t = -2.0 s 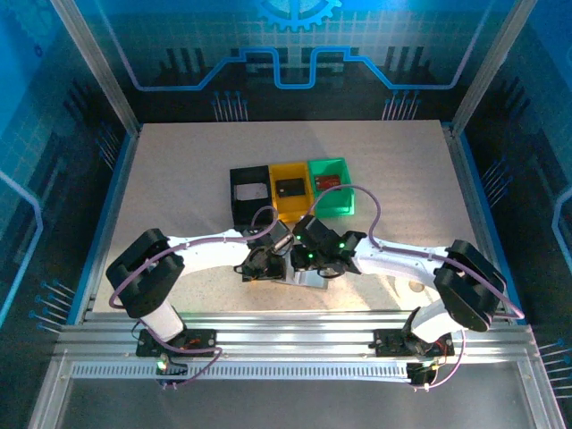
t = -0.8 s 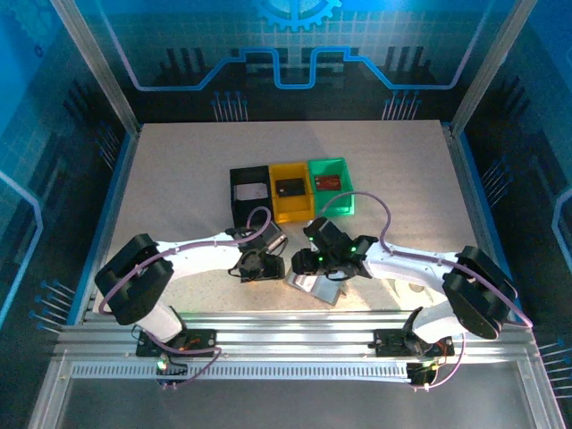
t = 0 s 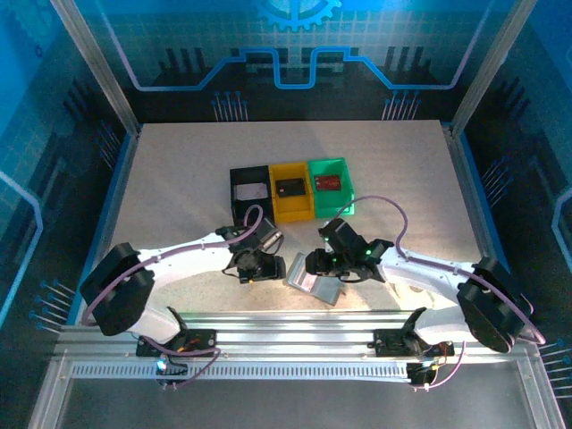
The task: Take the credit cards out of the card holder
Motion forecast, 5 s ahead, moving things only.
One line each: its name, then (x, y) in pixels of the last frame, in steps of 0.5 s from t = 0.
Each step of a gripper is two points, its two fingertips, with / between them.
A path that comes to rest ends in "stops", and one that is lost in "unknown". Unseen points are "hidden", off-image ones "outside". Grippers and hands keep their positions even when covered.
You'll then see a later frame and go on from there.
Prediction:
pale pink credit card: (304, 273) (300, 273) (299, 272) (299, 271) (299, 271) (299, 271) (299, 271) (304, 273) (311, 278) (317, 285) (314, 280)
robot's left gripper: (257, 278)/(279, 276) (258, 277)/(280, 275) (258, 280)/(279, 277) (269, 273)/(289, 269) (278, 271)/(299, 267) (284, 269)/(304, 265) (291, 267)/(310, 262) (299, 267)/(317, 261) (309, 275)/(327, 268) (301, 272)/(319, 265) (277, 269)/(297, 262)
robot's right gripper: (308, 266)/(316, 266) (299, 273)/(305, 274) (294, 266)/(303, 266) (318, 279)/(322, 280) (325, 282)/(326, 282) (322, 280)/(322, 280) (322, 279)/(322, 279) (324, 278)/(324, 278) (336, 273)/(336, 273) (337, 283)/(342, 284) (326, 292)/(333, 294)

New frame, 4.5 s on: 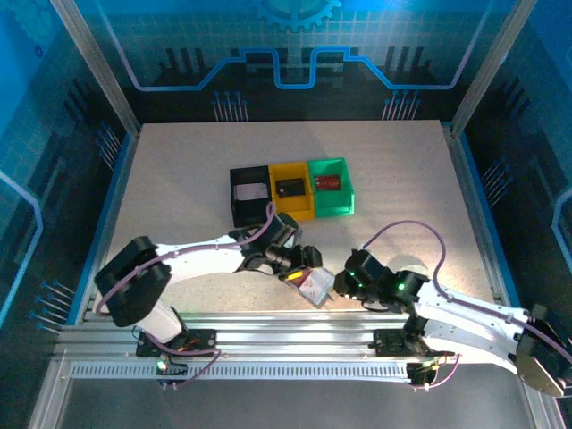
grey card holder with clear sleeves: (307, 279) (306, 275) (304, 271) (301, 266) (299, 265) stops
pale pink credit card: (317, 285) (314, 280) (312, 276) (308, 270) (307, 266) stops
robot's left gripper: (302, 272)/(320, 266) (278, 269)/(297, 262) (274, 271)/(294, 265) (274, 272)/(293, 265) (279, 270)/(297, 262) (286, 268)/(301, 262) (288, 264)/(302, 258) (291, 261)/(304, 256) stops
robot's right gripper: (337, 282)/(342, 284) (326, 292)/(333, 294) (328, 282)/(335, 285) (326, 268)/(333, 270) (322, 259)/(328, 260) (321, 258)/(328, 259) (319, 261)/(325, 263) stops

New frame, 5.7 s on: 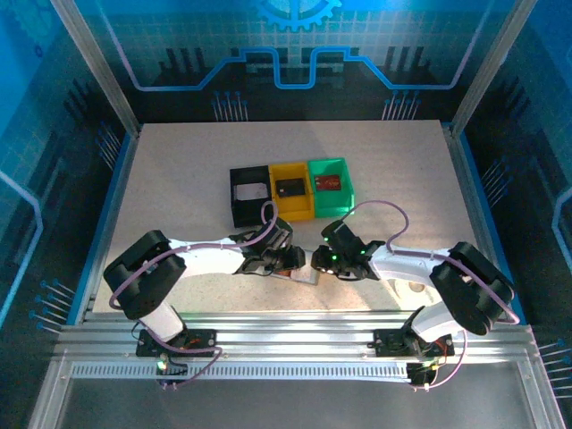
pale pink credit card: (302, 265) (301, 265) (300, 265) (299, 264) (295, 264) (289, 262) (284, 258) stops
robot's left gripper: (293, 263)/(302, 261) (292, 265)/(296, 264) (293, 263)/(294, 263) (293, 261)/(293, 261) (288, 261)/(288, 261) (282, 260)/(282, 260) (279, 257)/(279, 257) (273, 256)/(273, 256) stops
robot's right gripper: (315, 262)/(320, 263) (312, 261)/(317, 263) (310, 261)/(315, 262) (310, 261)/(315, 262) (308, 261)/(313, 262) (307, 261)/(312, 263) (307, 262)/(312, 264) (311, 268)/(319, 269) (299, 260)/(312, 259) (285, 264)/(293, 262) (285, 262)/(287, 261)

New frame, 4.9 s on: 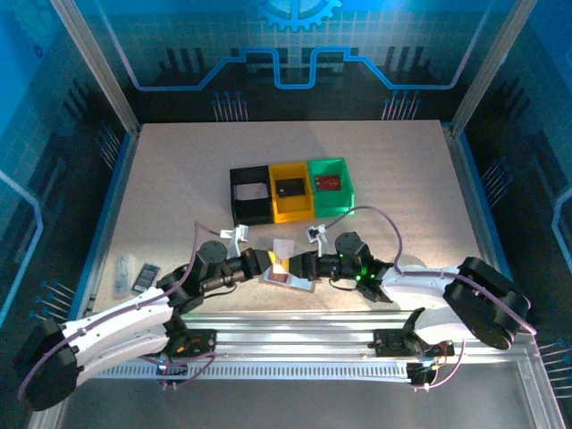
pale pink credit card: (283, 256) (282, 258) (282, 264) (283, 273) (283, 277) (283, 278) (282, 279) (280, 274) (275, 258) (271, 243) (271, 244)
robot's left gripper: (275, 257)/(275, 257) (270, 260)/(274, 259) (253, 255)/(270, 254) (263, 255)/(279, 258) (271, 265)/(280, 269) (277, 268)/(281, 269) (281, 271)/(281, 271) (272, 258)/(272, 258) (266, 233)/(266, 233) stops
robot's right gripper: (284, 263)/(287, 262) (287, 261)/(287, 261) (287, 266)/(287, 266) (288, 277)/(288, 277) (289, 279)/(289, 279) (289, 282)/(289, 282) (290, 282)/(290, 282) (305, 257)/(309, 251) (292, 269)/(299, 262) (278, 261)/(286, 254) (278, 254)/(282, 249)

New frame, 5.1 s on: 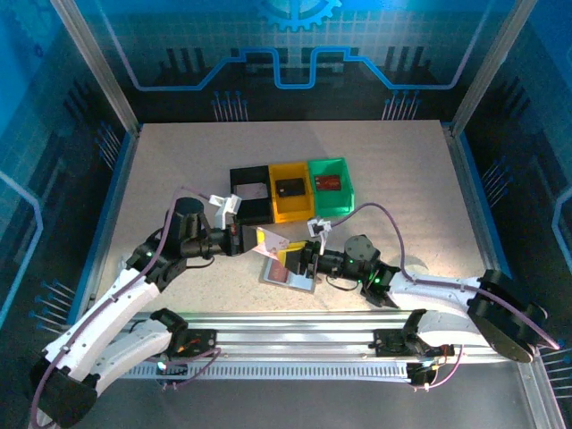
pale pink credit card: (271, 244) (270, 245) (271, 232) (266, 210) (256, 200) (251, 194) stops
robot's left gripper: (263, 236)/(263, 236) (260, 235)/(265, 235) (236, 230)/(255, 230) (196, 225)/(228, 220) (187, 226)/(220, 219) stops
robot's right gripper: (279, 253)/(282, 250) (279, 252)/(279, 252) (282, 240)/(282, 240) (274, 211)/(274, 211) (258, 207)/(258, 207) (257, 193)/(257, 193) (252, 194)/(252, 194) (251, 195)/(251, 195) (251, 194)/(252, 194) (251, 191)/(255, 190) (250, 182)/(255, 182)

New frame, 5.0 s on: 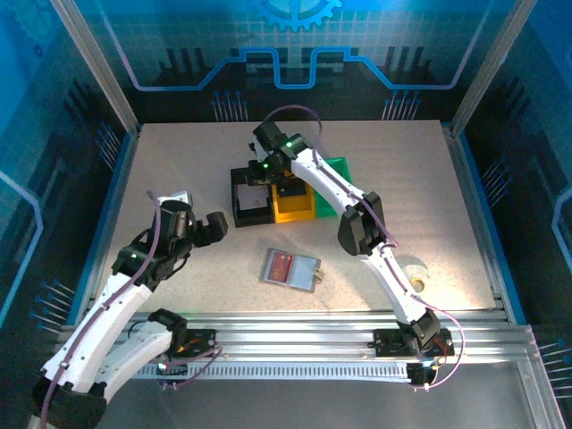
robot's left gripper: (187, 228)/(219, 219) (194, 229)/(226, 221) (213, 235)/(243, 230) (233, 250)/(262, 250) (245, 266)/(272, 262) (248, 276)/(272, 271) (249, 281)/(272, 275) (247, 283)/(270, 278) (247, 283)/(268, 279) stops
robot's right gripper: (250, 183)/(255, 183) (254, 174)/(269, 171) (285, 246)/(300, 244) (281, 266)/(292, 265) (287, 267)/(295, 267) (284, 267)/(290, 268) (286, 267)/(291, 268) (286, 267)/(290, 267) stops

